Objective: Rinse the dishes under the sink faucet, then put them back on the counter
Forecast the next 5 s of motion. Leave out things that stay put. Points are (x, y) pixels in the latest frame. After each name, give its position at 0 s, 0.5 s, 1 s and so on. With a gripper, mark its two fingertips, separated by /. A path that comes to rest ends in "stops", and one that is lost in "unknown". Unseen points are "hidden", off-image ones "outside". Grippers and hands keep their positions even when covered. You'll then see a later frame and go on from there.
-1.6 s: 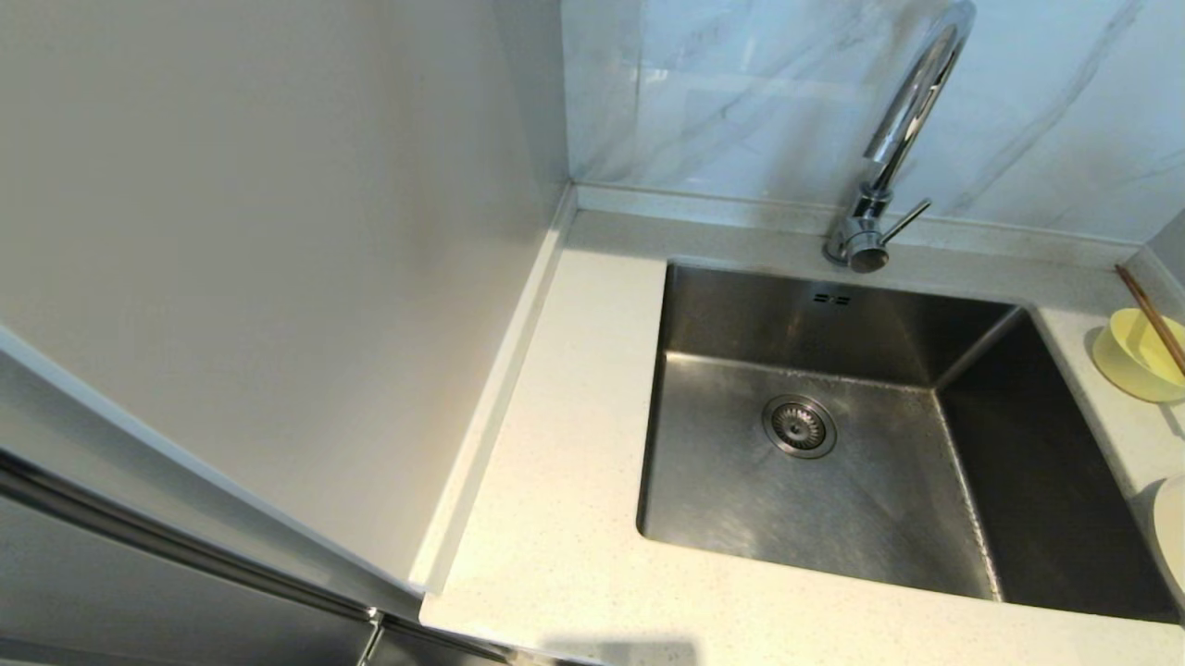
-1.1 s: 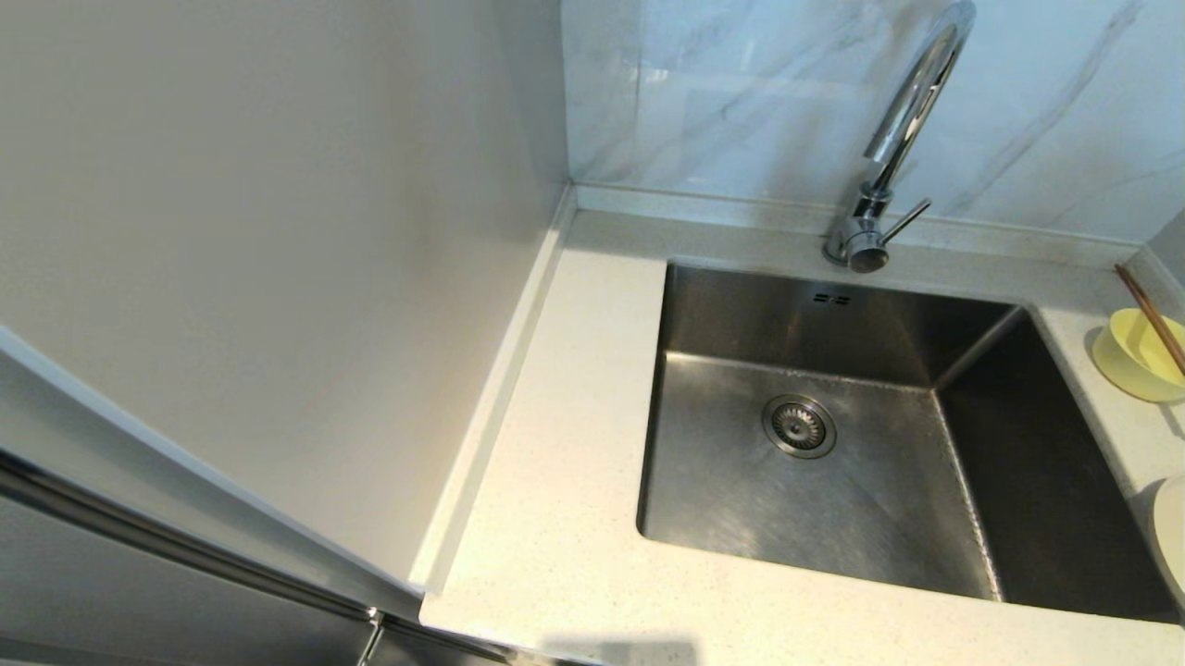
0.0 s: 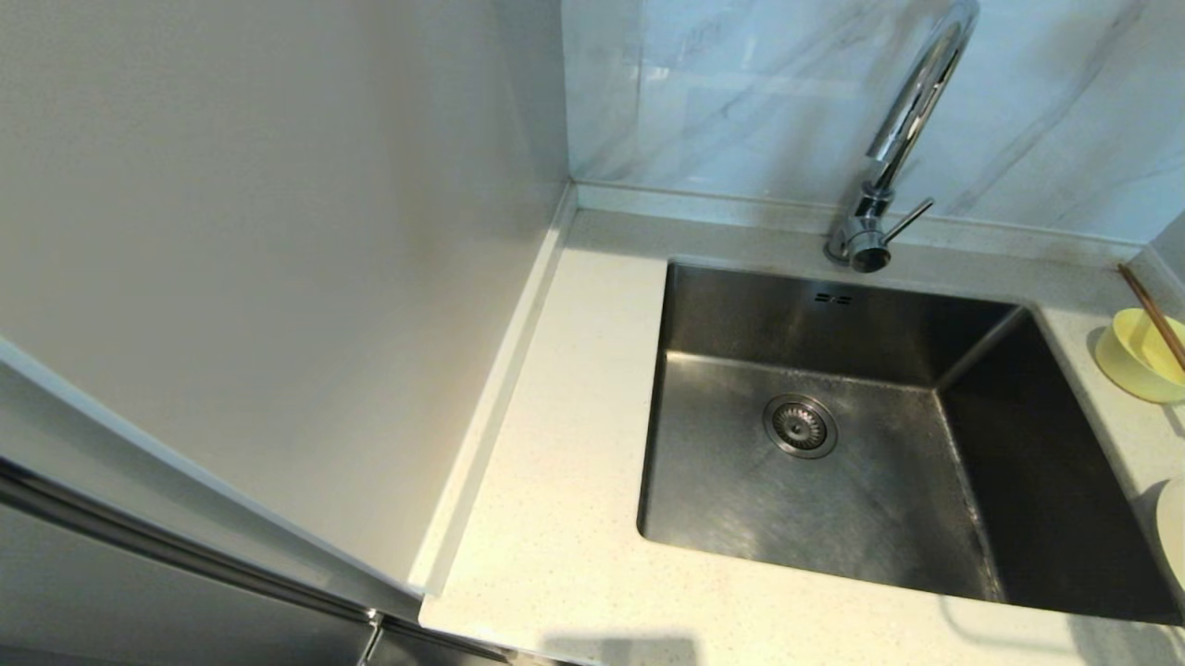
robot's right gripper: outside (1135, 172)/(1136, 175) (1019, 205)/(1020, 207) (986, 177)/(987, 178) (958, 178)/(959, 179) (937, 186)/(938, 187) (931, 198)/(932, 199) (929, 221)/(930, 222) (1043, 236)/(1045, 237) outside outside

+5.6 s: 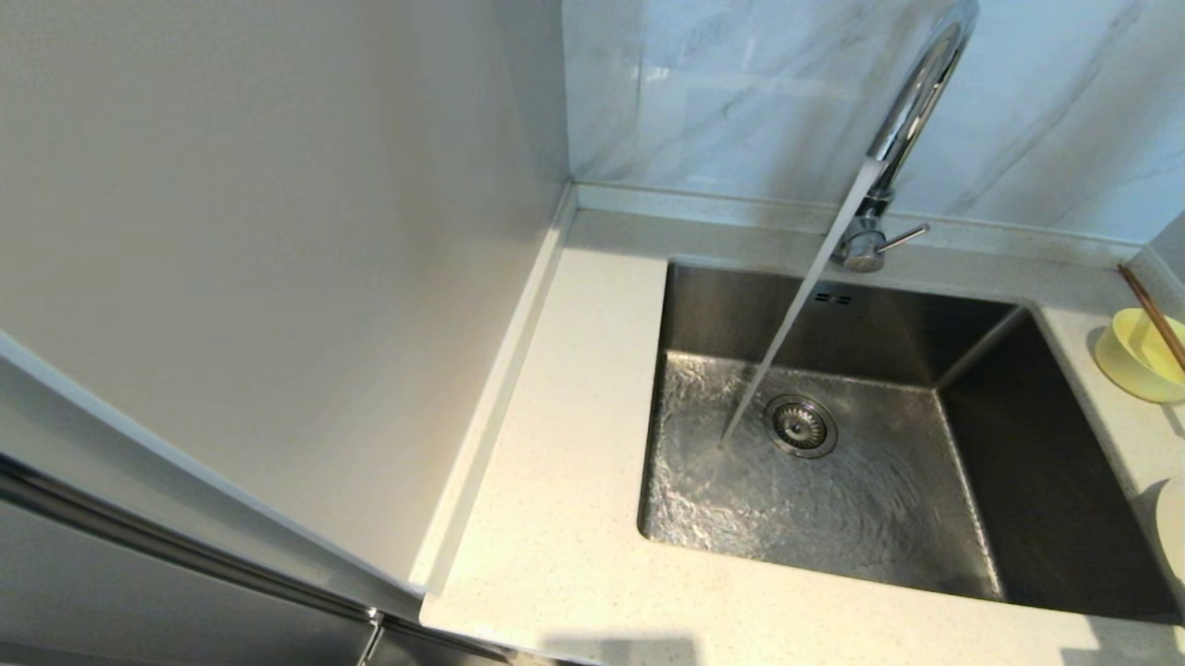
white plate: (1176, 533) (1176, 533) (1176, 533) (1176, 533) (1176, 533) (1179, 536) (1138, 520) (1055, 485) (973, 450) (880, 404) (831, 369)
robot's right gripper: outside (1149, 604)/outside (1116, 552)/outside (1112, 544)/outside (1119, 557)/outside (1166, 576)/(1174, 578) (1159, 587)/(1168, 589) (1047, 531)/(1054, 531) (950, 460)/(955, 459) (850, 397)/(855, 396) (794, 347)/(798, 346)

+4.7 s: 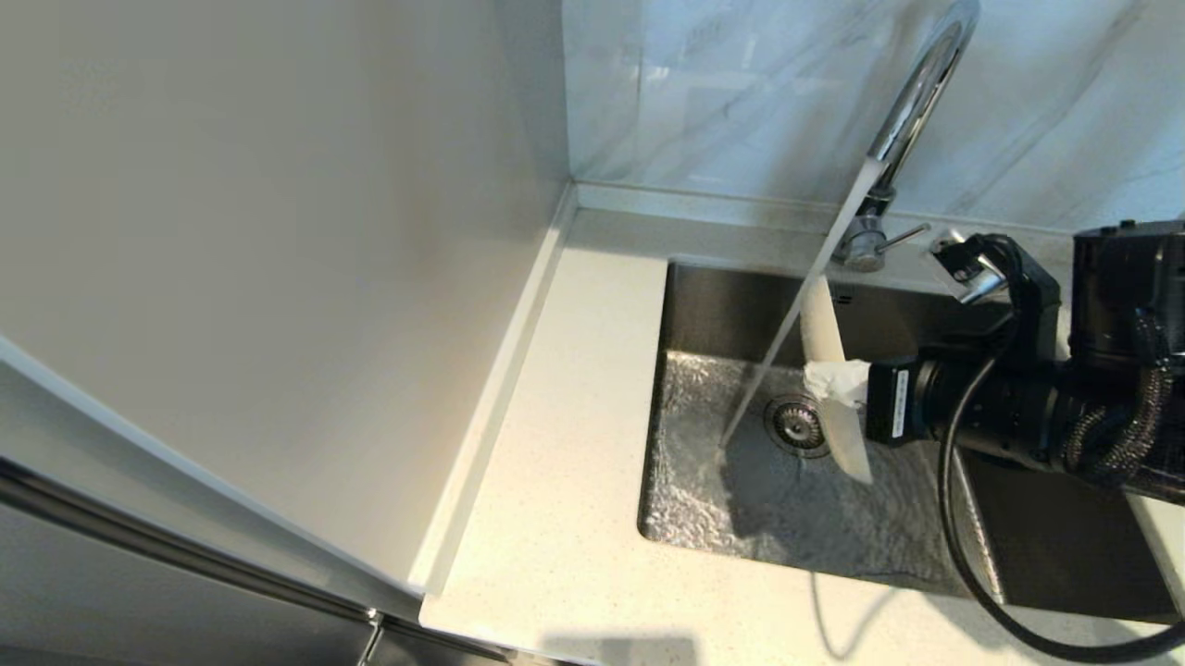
white plate: (835, 377) (828, 362) (855, 361) (912, 392) (989, 365) (981, 376) (1038, 298) hidden hidden (1160, 529) (1176, 522)
robot's right gripper: (814, 366)/(817, 366) (792, 344)/(796, 344) (811, 342)/(815, 342) (871, 374)/(876, 375) (1023, 282)/(1023, 288) (1052, 272)/(1049, 279) (1160, 110)/(1156, 119) (1137, 353)/(1142, 357) outside (1132, 574)/(1138, 572) (1173, 565)/(1180, 563)

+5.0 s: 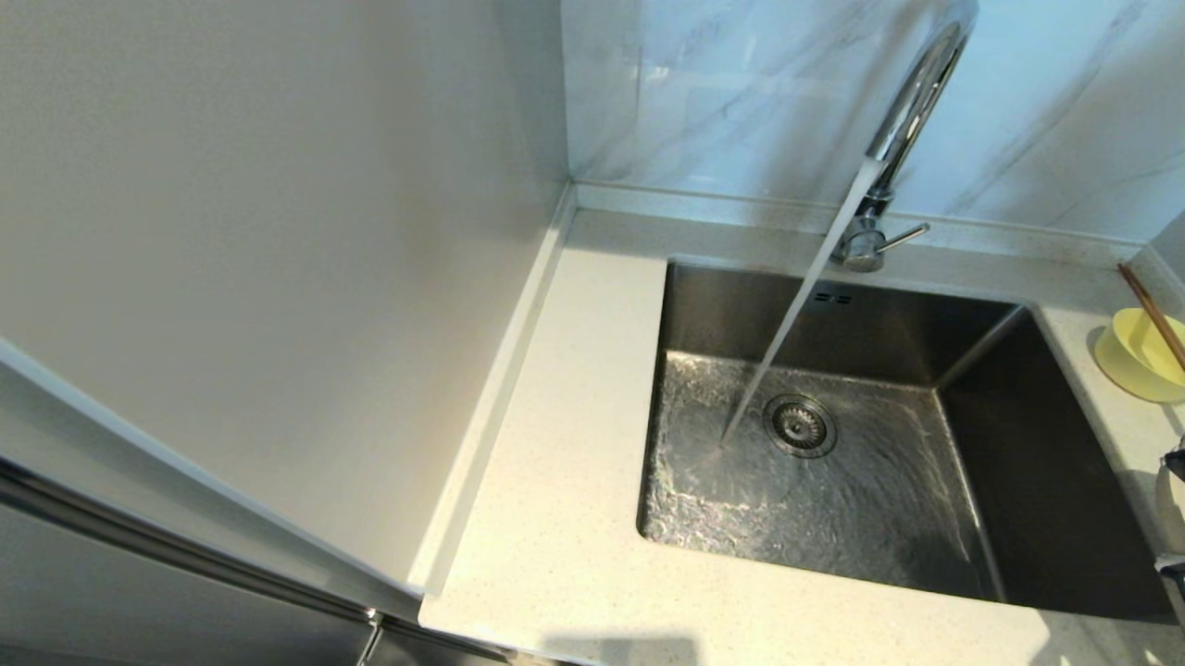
white plate: (1176, 522) (1181, 537) (1181, 540) (1176, 546) stops
robot's right gripper: (1173, 565)/(1180, 563) (1183, 568)/outside (1178, 569)/(1183, 569) (1151, 564)/outside (1156, 520)/outside outside outside outside outside outside (1153, 314)/outside

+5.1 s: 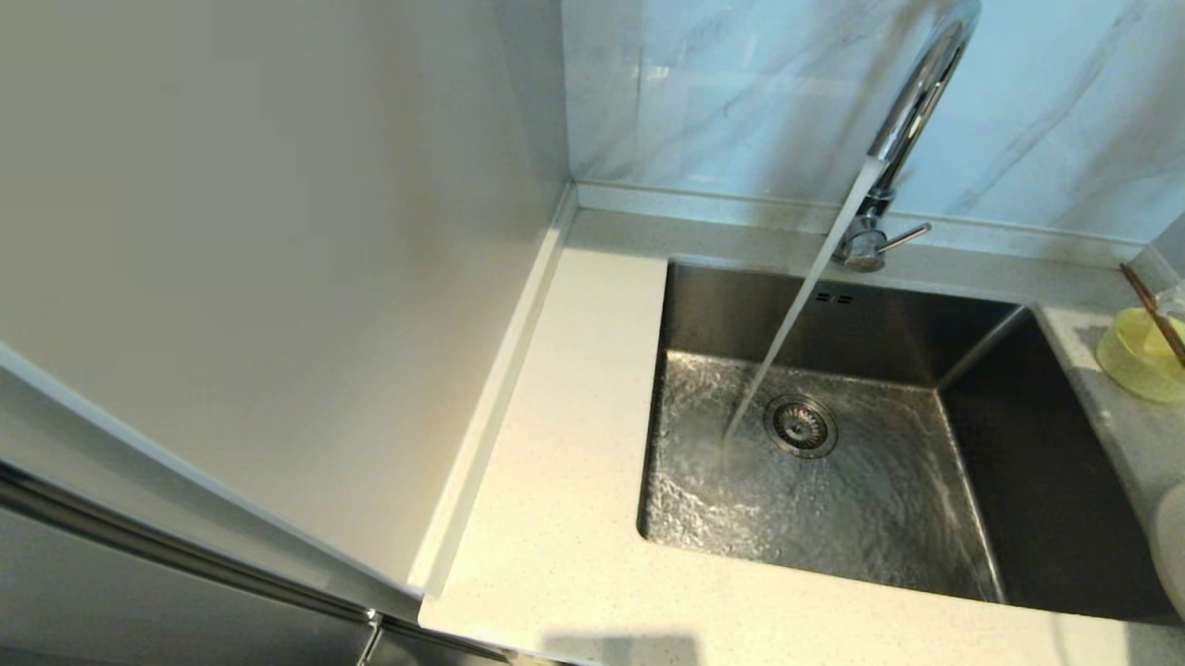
brown wooden chopsticks: (1163, 331) (1163, 331) (1163, 331) (1163, 331) (1163, 331) (1163, 329) (1162, 329) (1161, 331) (1165, 331) (1166, 323) (1171, 297)
yellow bowl: (1146, 355) (1146, 355) (1146, 355) (1146, 355) (1146, 355) (1145, 354) (1144, 356) (1143, 359) (1129, 335) stops
robot's right gripper: (1162, 307)/outside (1174, 310)/outside (1153, 326)/outside (1132, 332)/outside (1125, 324)/outside (1112, 328)/outside (1113, 333)/outside (1139, 336)/(1166, 338) (1150, 338)/(1155, 338) (1157, 325)/(1162, 325) (1161, 310)/(1167, 311)

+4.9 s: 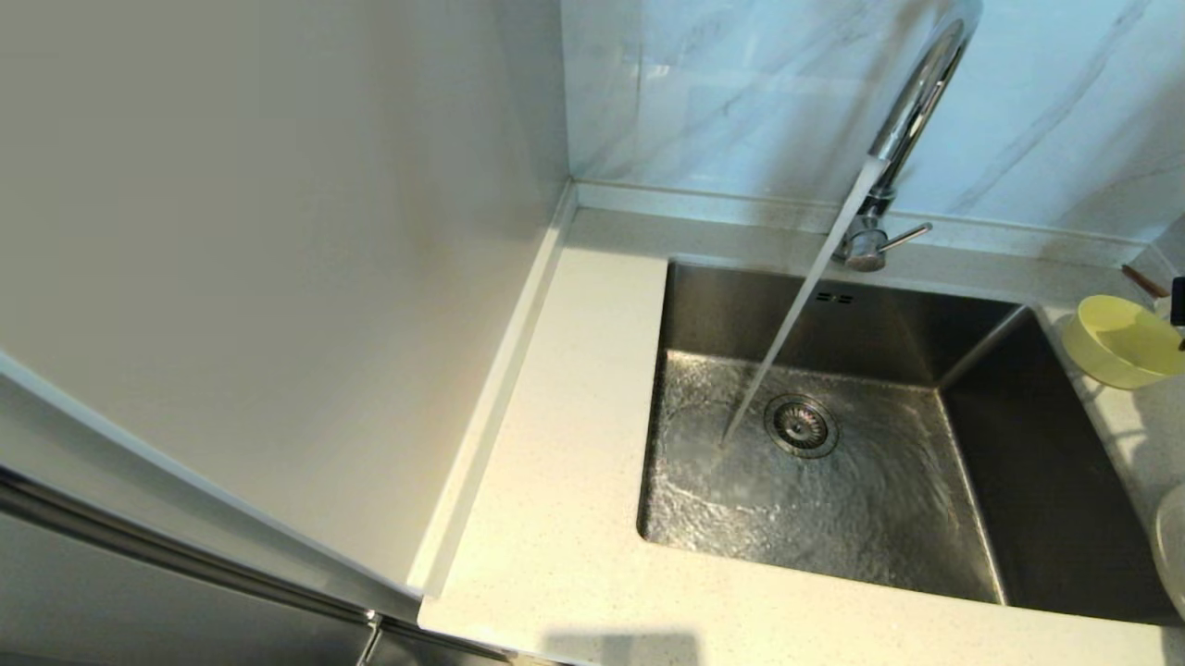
brown wooden chopsticks: (1170, 303) (1174, 258) (1114, 281) (1050, 309) (989, 323) (939, 343) (921, 345) (915, 342) (920, 346) (1070, 400) (1104, 413)
robot's right gripper: (1161, 312)/(1166, 312) (1181, 284)/outside (1153, 250)/(1159, 250) (1003, 307)/(1008, 305) (954, 275)/(960, 275) (900, 301)/(906, 300) (884, 298)/(890, 297) (880, 295)/(886, 294) (886, 298)/(892, 297) (1020, 361)/(1027, 360) (1070, 409)/(1076, 405)

